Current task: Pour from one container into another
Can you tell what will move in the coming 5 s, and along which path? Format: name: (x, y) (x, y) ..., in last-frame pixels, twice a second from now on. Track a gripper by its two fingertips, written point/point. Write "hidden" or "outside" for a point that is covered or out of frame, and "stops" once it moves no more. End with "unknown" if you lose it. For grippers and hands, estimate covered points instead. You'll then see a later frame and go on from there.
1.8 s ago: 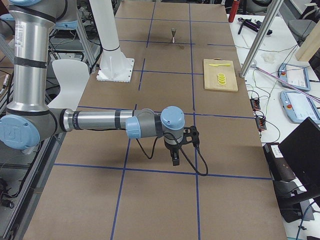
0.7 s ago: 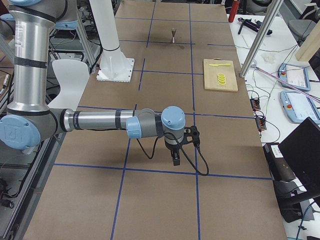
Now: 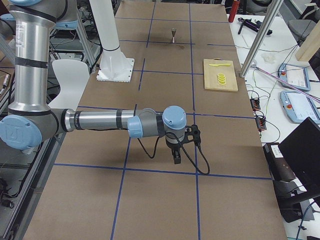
robot's left gripper: outside/(180, 2) (183, 9)/(181, 12) (183, 19)/(182, 22) (180, 22)/(179, 26) (176, 25)/(175, 30) (173, 25)/(173, 30) (171, 27)/(171, 32) (171, 30)/(171, 35) (171, 34)/(171, 39) stops

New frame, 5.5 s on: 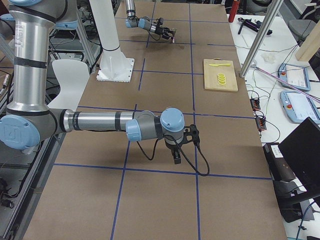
robot's left gripper: (172, 36)/(172, 41) (173, 35)/(173, 40) (173, 36)/(173, 41) (174, 37)/(174, 41) (174, 39)/(174, 40) (175, 39)/(175, 40) (176, 37)/(176, 38) (176, 38)/(176, 39) (176, 39)/(176, 40) (176, 41)/(176, 42) (175, 43)/(175, 45)
robot's right gripper: (173, 143)/(177, 160) (173, 143)/(177, 160) (173, 143)/(176, 160) (173, 143)/(176, 160) (173, 143)/(177, 160) (173, 143)/(177, 160) (171, 143)/(174, 160) (173, 136)/(178, 152) (174, 120)/(178, 135) (172, 113)/(175, 127) (166, 106)/(169, 119)

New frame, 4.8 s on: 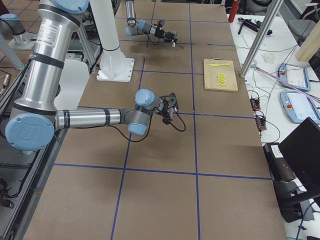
small clear glass cup: (169, 113) (169, 113) (169, 113) (169, 113) (169, 113) (169, 113) (169, 113) (169, 113) (169, 113) (169, 108) (170, 103)
robot's right gripper: (168, 107)/(171, 120) (163, 103)/(165, 115) (158, 103)/(160, 113) (161, 103)/(162, 113) (166, 106)/(166, 116) (170, 108)/(169, 118) (170, 109)/(170, 119) (170, 110)/(170, 119) (171, 112)/(171, 118) (172, 112)/(172, 117) (172, 106)/(172, 111)

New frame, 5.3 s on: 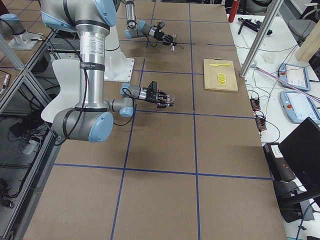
steel jigger: (174, 43) (171, 46) (168, 50) (165, 54) (163, 55) (163, 55) (164, 55) (165, 56) (166, 56) stops
small clear glass cup: (170, 100) (166, 88) (161, 76) (158, 64) (157, 58) (157, 56) (159, 54) (162, 53) (165, 52) (166, 51) (167, 49)
robot's left gripper: (175, 46)/(174, 47) (173, 51)/(171, 53) (170, 55)/(169, 56) (166, 58)/(165, 60) (164, 61)/(162, 62) (164, 60)/(163, 61) (166, 59)/(164, 60) (167, 59)/(165, 60) (168, 61)/(167, 62) (169, 63)/(167, 64) (168, 63)/(167, 65)
robot's right gripper: (172, 100)/(173, 106) (170, 91)/(171, 96) (163, 78)/(165, 83) (158, 64)/(160, 69) (158, 57)/(160, 60) (158, 56)/(160, 60) (159, 56)/(161, 59) (161, 55)/(163, 59) (163, 55)/(165, 58) (165, 53)/(167, 55) (168, 52)/(170, 53)

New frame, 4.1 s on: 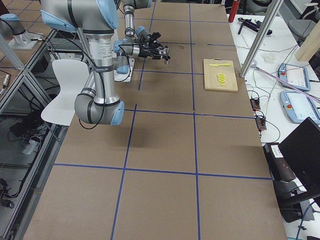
small clear glass cup: (166, 52) (166, 50) (167, 49) (167, 48) (167, 47) (166, 47) (167, 47) (167, 46) stops
robot's right gripper: (164, 54)/(166, 57) (166, 53)/(168, 55) (169, 51)/(171, 53) (168, 52)/(170, 53) (167, 51)/(169, 51) (167, 52)/(169, 51) (167, 53)/(170, 51) (167, 52)/(170, 50) (168, 50)/(171, 48) stops

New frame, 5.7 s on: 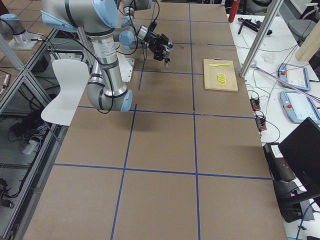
steel jigger: (166, 58) (167, 58) (167, 57) (169, 53) (172, 43) (176, 36) (179, 30) (178, 25) (177, 21) stops
small clear glass cup: (169, 45) (169, 44) (170, 42) (171, 43) (172, 45) (174, 49) (175, 53) stops
robot's left gripper: (168, 63)/(166, 65) (168, 63)/(166, 65) (169, 63)/(167, 64) (171, 58)/(169, 60) (175, 48)/(173, 49) (179, 40)/(178, 41) (180, 32)/(179, 33) (176, 26)/(175, 28) (178, 24)/(177, 25) (179, 24)/(178, 25) (177, 28)/(176, 29)
robot's right gripper: (169, 51)/(172, 48) (169, 51)/(172, 47) (170, 47)/(173, 46) (171, 45)/(173, 46) (172, 48)/(174, 50) (175, 55)/(177, 57) (176, 57)/(178, 59) stops

